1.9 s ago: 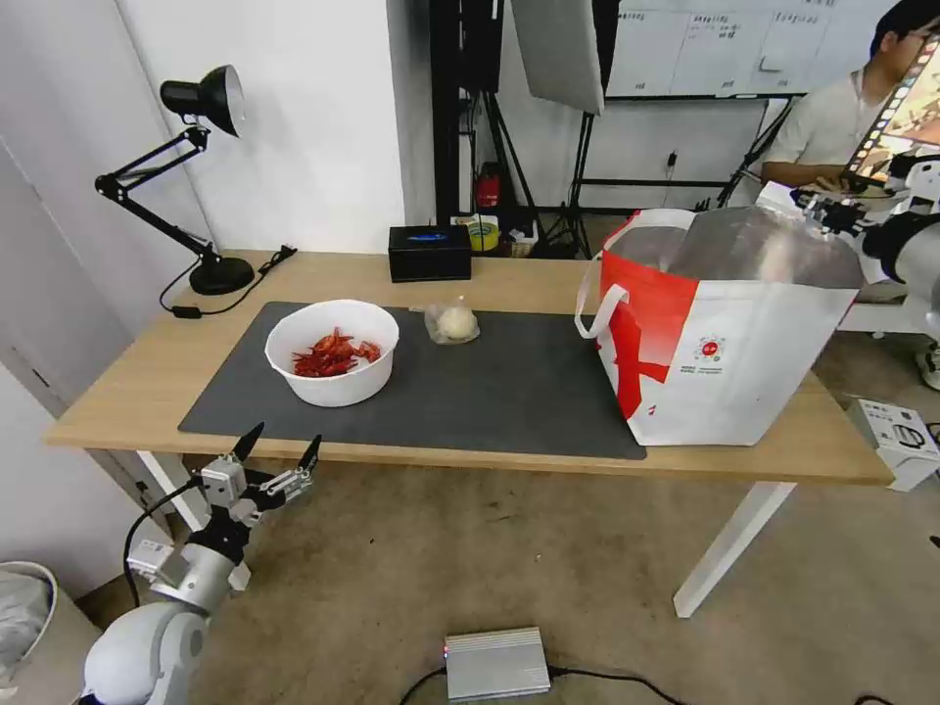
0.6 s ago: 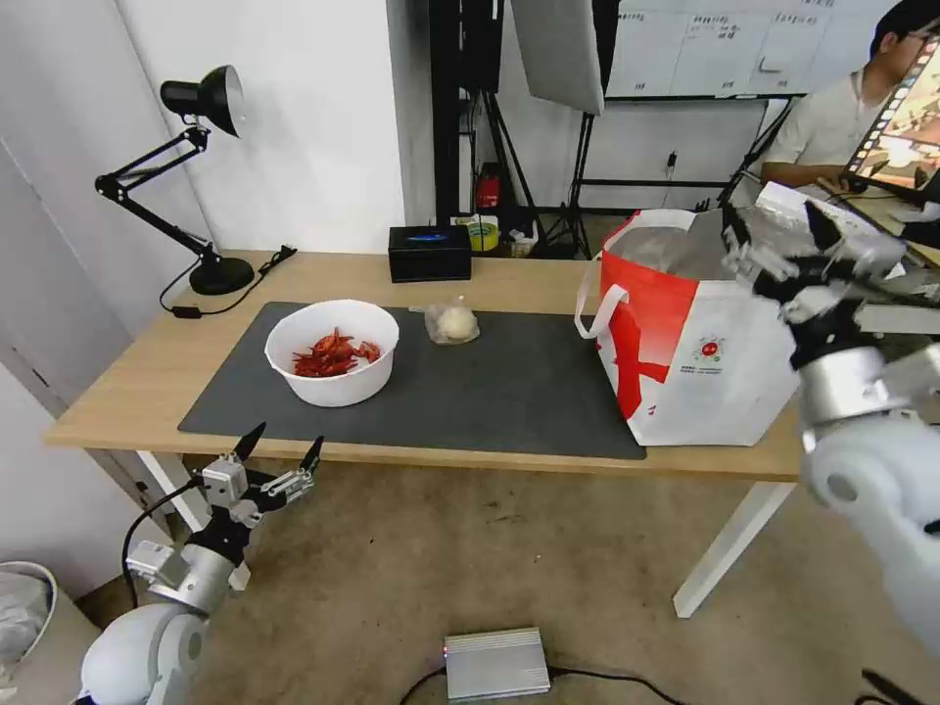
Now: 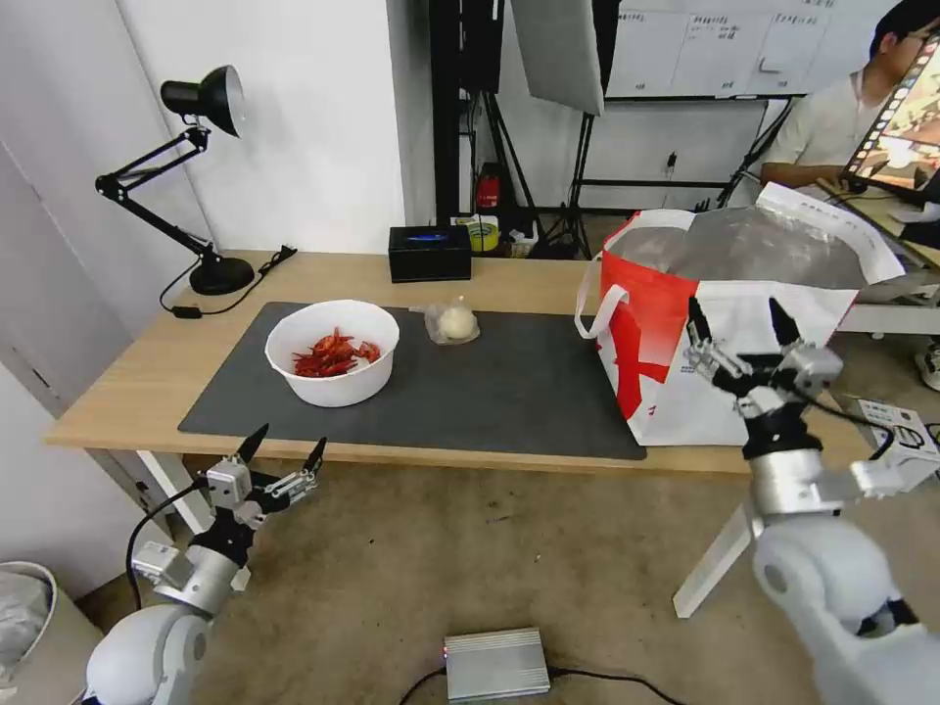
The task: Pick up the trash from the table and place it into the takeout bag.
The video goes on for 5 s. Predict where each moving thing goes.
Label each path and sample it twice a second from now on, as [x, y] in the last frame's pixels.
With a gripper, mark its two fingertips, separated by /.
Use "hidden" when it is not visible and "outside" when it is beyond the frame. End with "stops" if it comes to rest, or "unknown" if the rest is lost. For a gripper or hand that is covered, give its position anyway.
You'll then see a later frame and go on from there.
robot's left gripper: [266, 428]/[325, 441] [260, 434]/[320, 445] [264, 435]/[323, 446] [264, 436]/[323, 447] [265, 437]/[324, 448] [267, 441]/[326, 451] [266, 442]/[326, 452] [261, 443]/[322, 450] [252, 448]/[313, 455] stops
robot's right gripper: [765, 312]/[690, 310] [728, 386]/[656, 382] [696, 426]/[627, 421] [667, 439]/[599, 437] [649, 437]/[582, 437] [613, 404]/[549, 407] [600, 356]/[539, 360] [571, 290]/[514, 292] [523, 246]/[468, 247] [503, 256]/[451, 260] [495, 276]/[445, 278]

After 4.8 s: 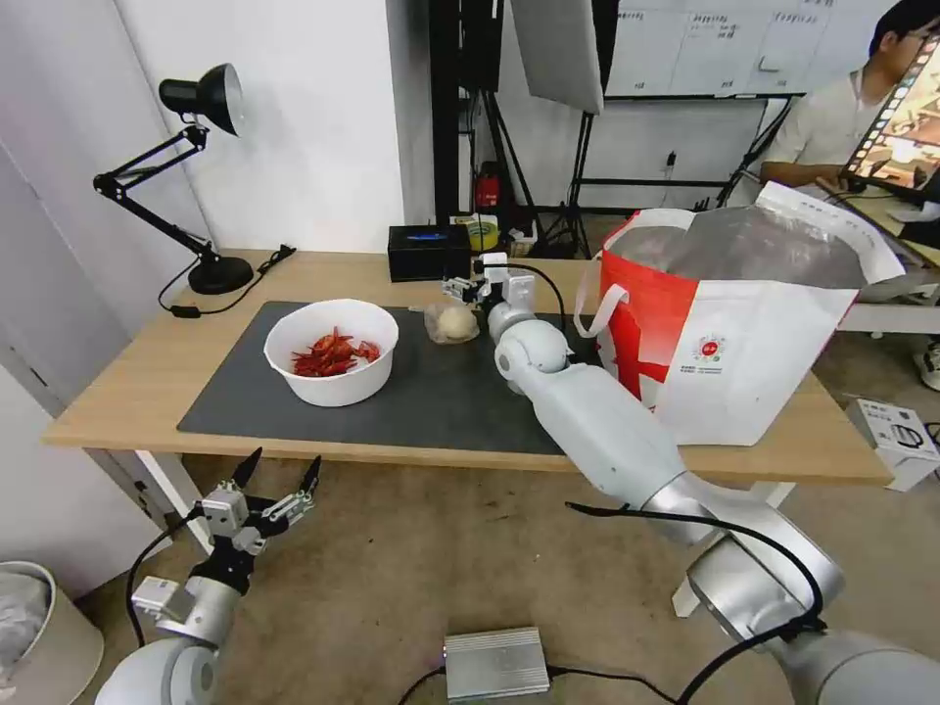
bun in clear plastic bag: [452, 322] [452, 322] [452, 322] [452, 322] [452, 323] [453, 322] [455, 322] [456, 305] [455, 264] [460, 208] [497, 149]
robot's right gripper: [497, 267]/[446, 271] [489, 284]/[441, 286] [484, 298]/[437, 302] [491, 311]/[445, 316] [489, 314]/[448, 318] [473, 316]/[459, 317] [472, 320]/[463, 321] [469, 300]/[467, 300] [464, 259]/[462, 259] [472, 198]/[470, 198] [506, 142]/[504, 142]

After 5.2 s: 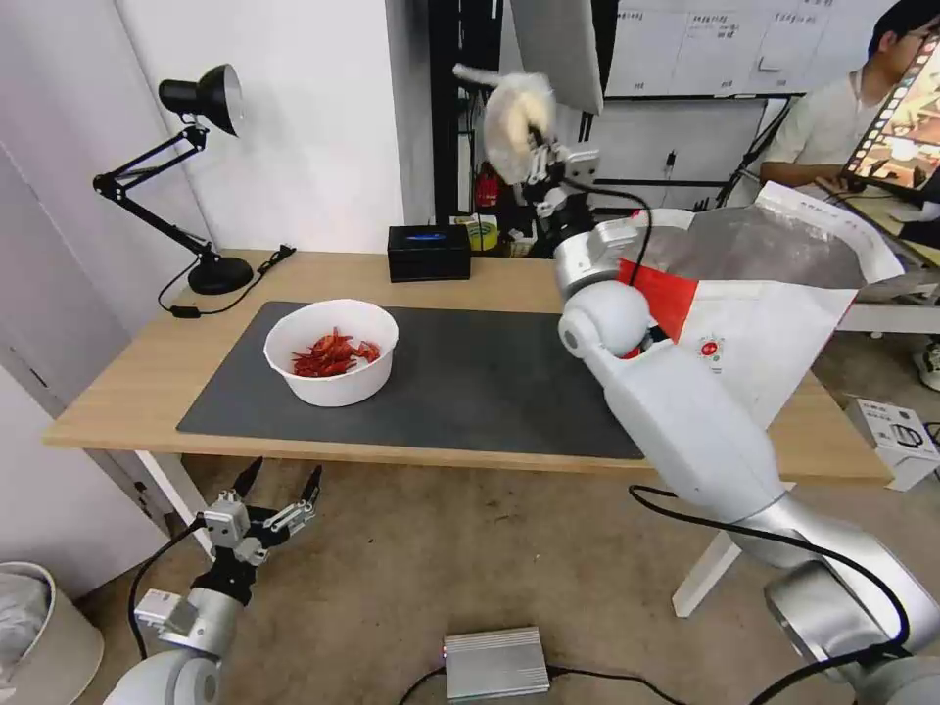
bun in clear plastic bag: [519, 126] [617, 65] [721, 85] [745, 133] [768, 180] [767, 217] [758, 241] [745, 245] hidden hidden hidden
robot's left gripper: [260, 461]/[320, 468] [261, 462]/[321, 470] [273, 464]/[332, 473] [279, 468]/[338, 478] [272, 470]/[333, 480] [275, 470]/[336, 480] stops
robot's right gripper: [531, 122]/[528, 122] [637, 58]/[634, 58] [734, 80]/[732, 80] [782, 120]/[779, 120] [785, 179]/[783, 179] [781, 212]/[779, 212] [769, 234]/[766, 234] [785, 239]/[746, 235] [795, 244]/[732, 237] [792, 213]/[728, 208] [782, 178]/[707, 180]

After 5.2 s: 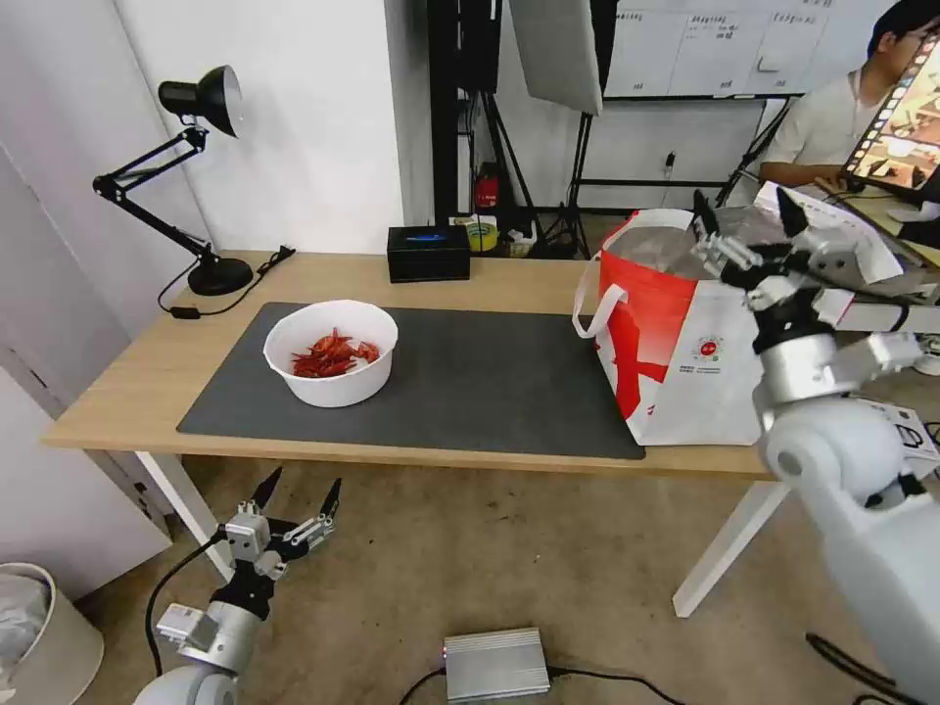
robot's left gripper: [279, 471]/[340, 482] [274, 474]/[336, 485] [274, 472]/[336, 483] [276, 460]/[338, 471] [282, 453]/[344, 465] [288, 457]/[349, 468] [296, 453]/[357, 465] [290, 436]/[351, 449] [274, 401]/[335, 411] [263, 361]/[322, 372] [259, 334]/[315, 346]
robot's right gripper: [772, 194]/[696, 198] [736, 278]/[661, 283] [725, 332]/[650, 337] [706, 395]/[634, 398] [676, 469]/[609, 468] [688, 457]/[616, 457] stops

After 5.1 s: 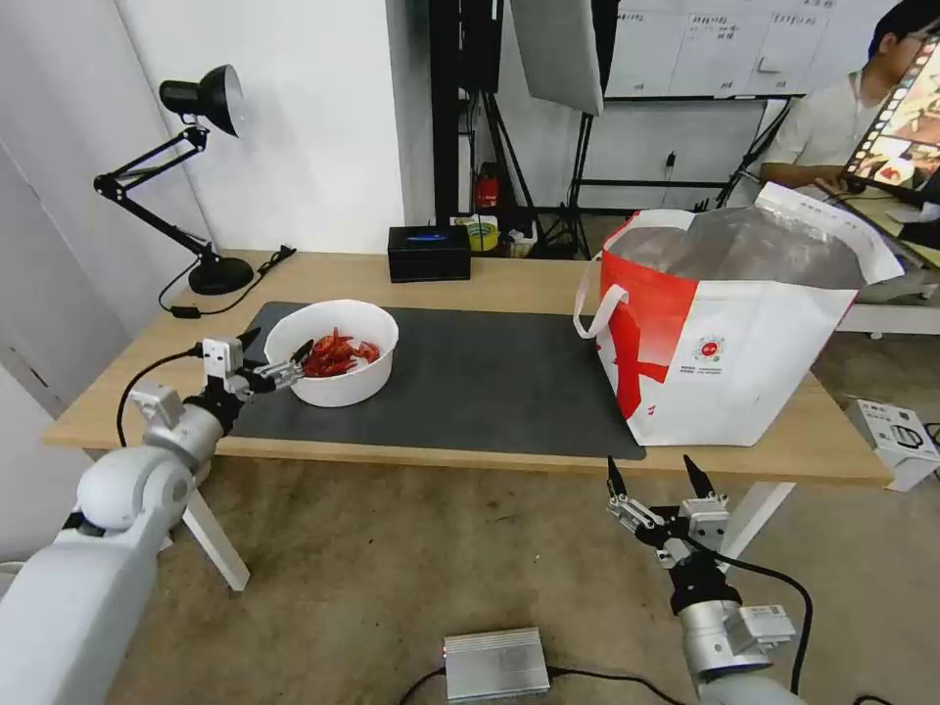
white bowl of crayfish shells: [332, 352] [332, 352] [332, 352] [332, 352] [332, 352] [332, 352] [332, 352] [335, 355] [338, 358] [339, 361] [353, 365]
robot's left gripper: [257, 331]/[313, 342] [265, 310]/[317, 324] [259, 304]/[307, 322] [245, 316]/[294, 324] [257, 320]/[305, 321] [258, 334]/[306, 336] [264, 342]/[311, 343] [276, 345]/[311, 346] [290, 350]/[299, 350] [294, 346]/[295, 346] [311, 339]/[312, 339]

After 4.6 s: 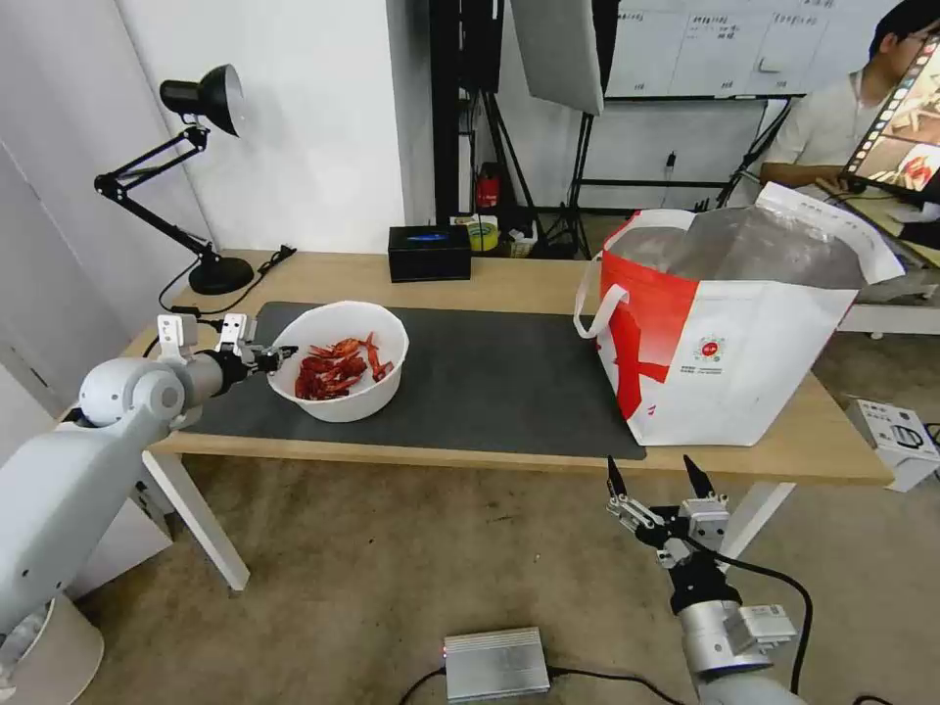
white bowl of crayfish shells: [339, 361] [357, 366] [376, 352] [419, 324] [464, 296] [513, 283] [552, 255] [607, 222] [654, 202] [702, 181] [736, 178]
robot's left gripper: [296, 346]/[297, 346] [316, 335]/[316, 335] [335, 318]/[335, 318] [371, 284]/[371, 284] [418, 257]/[418, 257] [470, 245]/[470, 245] [498, 212]/[498, 212] [558, 174]/[558, 174] [607, 158]/[608, 158] [642, 132]/[642, 132] [668, 130]/[668, 130]

